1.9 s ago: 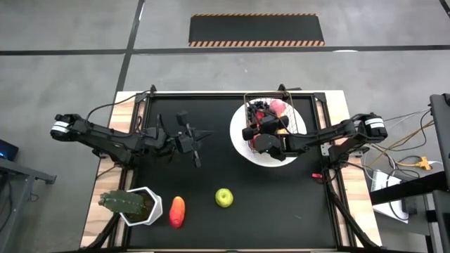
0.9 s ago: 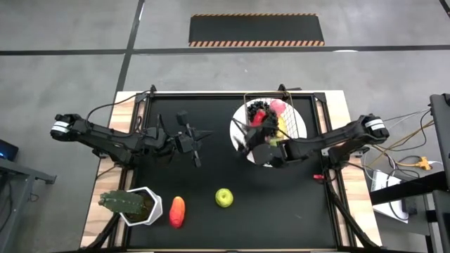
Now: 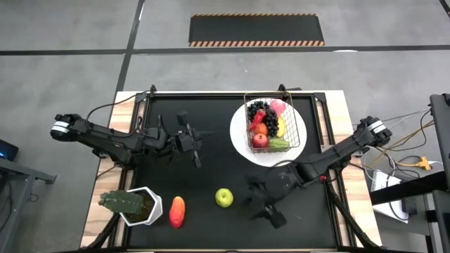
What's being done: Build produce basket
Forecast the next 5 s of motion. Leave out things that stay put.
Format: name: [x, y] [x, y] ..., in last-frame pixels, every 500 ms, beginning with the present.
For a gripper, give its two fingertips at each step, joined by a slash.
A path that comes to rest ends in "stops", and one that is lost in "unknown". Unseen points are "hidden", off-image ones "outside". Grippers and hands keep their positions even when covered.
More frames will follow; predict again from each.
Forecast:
green apple: [224, 197] [224, 197] [224, 197] [224, 197] [224, 197] [224, 197] [225, 197] [226, 196] [237, 182] [256, 160] [272, 144]
left gripper: [214, 132]/[214, 133] [220, 158]/[220, 160] [229, 159]/[228, 162] [230, 162]/[224, 175] [229, 175]/[220, 190] [228, 186]/[218, 202] [229, 187]/[222, 199] [230, 187]/[226, 197] [240, 174]/[238, 185] [257, 153]/[254, 166] [271, 136]/[268, 151]
right gripper: [244, 202]/[247, 184] [256, 203]/[263, 183] [266, 171]/[271, 151] [268, 159]/[272, 147] [268, 159]/[271, 150] [267, 160]/[269, 152] [267, 161]/[270, 153] [268, 161]/[271, 154] [278, 161]/[281, 153] [294, 159]/[296, 152] [306, 158]/[308, 151]

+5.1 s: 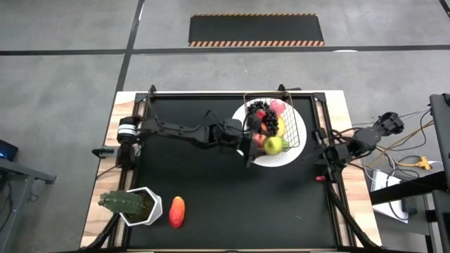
green apple: [273, 145] [271, 124] [268, 122] [265, 125] stops
left gripper: [272, 137]/[269, 152] [272, 117]/[269, 133] [269, 116]/[266, 131] [266, 118]/[263, 132] [263, 120]/[260, 134] [259, 125]/[256, 140] [255, 132]/[251, 150] [250, 139]/[246, 159] [212, 182]/[201, 196] [192, 204]/[173, 207] [186, 209]/[170, 208]

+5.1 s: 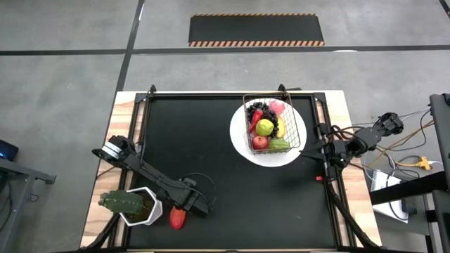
red-orange mango: [178, 214] [191, 208] [236, 179] [244, 169] [251, 159] [254, 154] [254, 151] [258, 145] [263, 135] [273, 125] [281, 123]
left gripper: [186, 210]/[171, 209] [198, 206]/[184, 204] [241, 171]/[243, 187] [246, 161]/[246, 177] [251, 151]/[250, 166] [253, 146]/[251, 161] [254, 144]/[252, 159] [251, 141]/[249, 159] [245, 139]/[242, 160] [238, 136]/[238, 158] [229, 133]/[235, 155]
right gripper: [300, 155]/[300, 150] [300, 155]/[300, 150] [293, 160]/[294, 155] [284, 163]/[285, 152] [274, 167]/[276, 149] [266, 165]/[269, 147] [258, 160]/[264, 144] [258, 153]/[264, 138] [263, 143]/[269, 129] [271, 134]/[277, 119] [276, 130]/[283, 116]

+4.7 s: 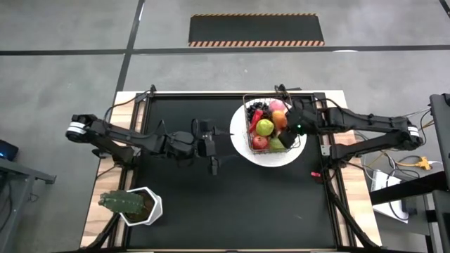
left gripper: [234, 134]/[238, 155] [226, 133]/[232, 155] [220, 136]/[226, 156] [205, 136]/[209, 153] [189, 136]/[191, 150] [175, 136]/[176, 147] [174, 136]/[175, 147] [176, 139]/[177, 150] [179, 141]/[180, 152] [181, 142]/[182, 154] [183, 144]/[184, 155]
right gripper: [276, 129]/[283, 115] [277, 131]/[284, 117] [279, 132]/[288, 117] [277, 136]/[284, 124] [275, 139]/[280, 130] [276, 140]/[278, 134] [290, 135]/[292, 131] stops

